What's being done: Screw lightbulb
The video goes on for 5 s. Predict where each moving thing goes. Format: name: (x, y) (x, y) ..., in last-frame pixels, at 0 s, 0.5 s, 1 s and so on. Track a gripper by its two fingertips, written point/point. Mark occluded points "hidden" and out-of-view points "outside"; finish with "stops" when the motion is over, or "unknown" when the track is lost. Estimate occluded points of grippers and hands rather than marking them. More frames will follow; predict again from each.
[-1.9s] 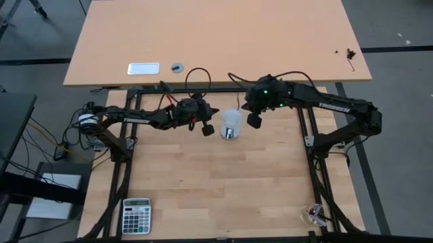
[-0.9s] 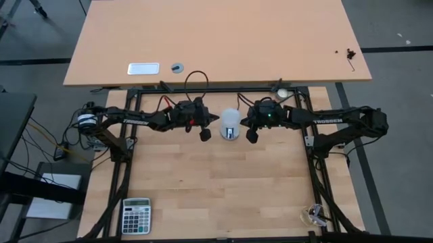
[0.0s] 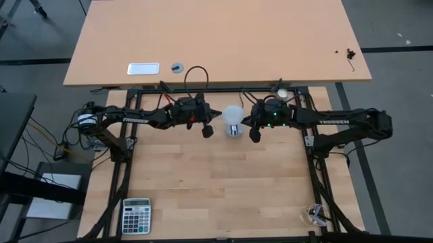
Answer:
robot's left gripper: (222, 114)/(222, 114) (222, 116)/(222, 116) (222, 116)/(222, 116) (220, 118)/(220, 118) (220, 118)/(220, 118) (214, 116)/(214, 116) (207, 116)/(207, 116) (198, 116)/(198, 116) (191, 120)/(191, 120) (186, 128)/(186, 128) (187, 132)/(187, 132)
robot's right gripper: (240, 121)/(240, 121) (240, 123)/(240, 122) (240, 123)/(240, 123) (241, 125)/(241, 125) (241, 128)/(241, 128) (247, 126)/(247, 126) (255, 126)/(255, 125) (261, 126)/(261, 125) (268, 124)/(269, 124) (268, 129)/(268, 129) (264, 133)/(264, 132)

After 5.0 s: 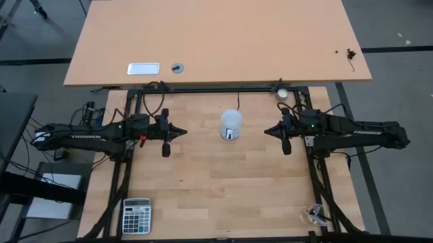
robot's left gripper: (187, 132)/(187, 132) (187, 131)/(187, 131) (187, 131)/(187, 131) (188, 130)/(188, 130) (204, 131)/(204, 131) (213, 114)/(213, 114) (220, 104)/(220, 104) (226, 108)/(226, 108) (227, 113)/(227, 113) (225, 118)/(225, 118) (224, 129)/(224, 129)
robot's right gripper: (264, 133)/(264, 132) (262, 133)/(262, 132) (262, 133)/(262, 133) (262, 134)/(262, 133) (258, 131)/(258, 131) (250, 129)/(251, 129) (240, 130)/(240, 130) (235, 132)/(235, 132) (235, 130)/(235, 130) (236, 128)/(236, 128) (240, 124)/(240, 124)

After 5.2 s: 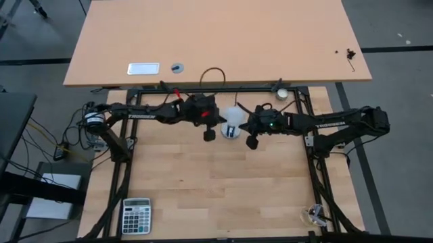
chrome lamp base with socket: (231, 130) (231, 130) (231, 130) (231, 130) (233, 130) (242, 129) (242, 129) (238, 130) (235, 131) (231, 132) (230, 132)
robot's left gripper: (225, 121)/(225, 121) (226, 99)/(226, 99) (230, 106)/(230, 106) (229, 110)/(229, 110) (227, 114)/(227, 114) (224, 117)/(224, 117) (225, 116)/(225, 116) (225, 114)/(225, 114) (225, 112)/(225, 112) (224, 110)/(224, 110) (226, 104)/(226, 104)
robot's right gripper: (239, 126)/(239, 126) (236, 129)/(237, 129) (237, 126)/(237, 126) (238, 125)/(238, 125) (242, 119)/(242, 118) (244, 111)/(244, 111) (249, 120)/(249, 119) (250, 124)/(250, 124) (249, 127)/(249, 127) (237, 133)/(237, 132) (235, 135)/(235, 134)

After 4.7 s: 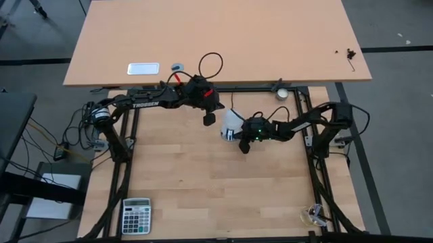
robot's left gripper: (224, 107)/(224, 107) (227, 105)/(227, 105) (230, 105)/(230, 105) (230, 109)/(230, 109) (227, 113)/(227, 113) (224, 122)/(224, 122) (228, 118)/(228, 118) (230, 107)/(230, 107) (232, 104)/(232, 104) (233, 109)/(233, 109) (230, 113)/(230, 113)
robot's right gripper: (234, 136)/(234, 136) (234, 136)/(234, 136) (231, 132)/(231, 132) (232, 131)/(233, 130) (235, 128)/(235, 128) (241, 123)/(241, 122) (246, 120)/(246, 120) (246, 126)/(246, 125) (239, 130)/(239, 130) (239, 129)/(239, 128) (242, 126)/(242, 126)

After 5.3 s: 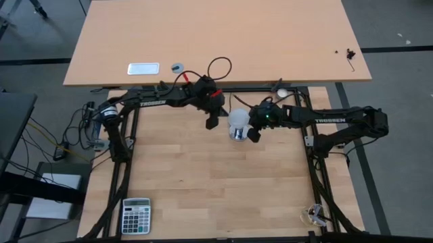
robot's left gripper: (229, 117)/(229, 117) (228, 117)/(228, 117) (228, 110)/(228, 110) (229, 101)/(229, 101) (232, 104)/(232, 104) (232, 111)/(232, 111) (230, 113)/(230, 113) (226, 112)/(226, 112) (231, 103)/(231, 103) (232, 110)/(232, 110) (227, 120)/(227, 120)
robot's right gripper: (245, 122)/(245, 122) (248, 121)/(248, 121) (241, 125)/(241, 125) (237, 128)/(237, 128) (236, 129)/(237, 129) (238, 127)/(238, 127) (240, 124)/(240, 124) (244, 118)/(244, 118) (235, 131)/(235, 131) (236, 127)/(236, 127) (241, 120)/(242, 120)

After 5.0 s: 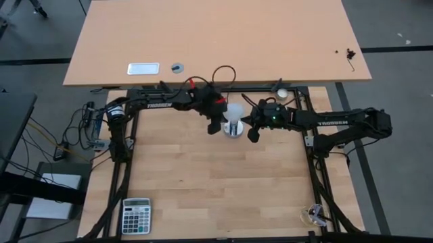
robot's left gripper: (227, 120)/(227, 120) (223, 121)/(223, 121) (230, 96)/(230, 96) (232, 98)/(232, 98) (232, 107)/(232, 107) (226, 117)/(226, 117) (222, 121)/(222, 121) (230, 102)/(230, 102) (234, 108)/(234, 108) (230, 112)/(230, 112) (228, 123)/(228, 123)
robot's right gripper: (241, 120)/(242, 120) (242, 120)/(242, 120) (240, 123)/(241, 123) (239, 125)/(239, 125) (239, 123)/(239, 123) (243, 116)/(244, 115) (249, 111)/(249, 110) (244, 128)/(244, 127) (241, 127)/(241, 127) (246, 121)/(246, 121) (251, 114)/(251, 114)

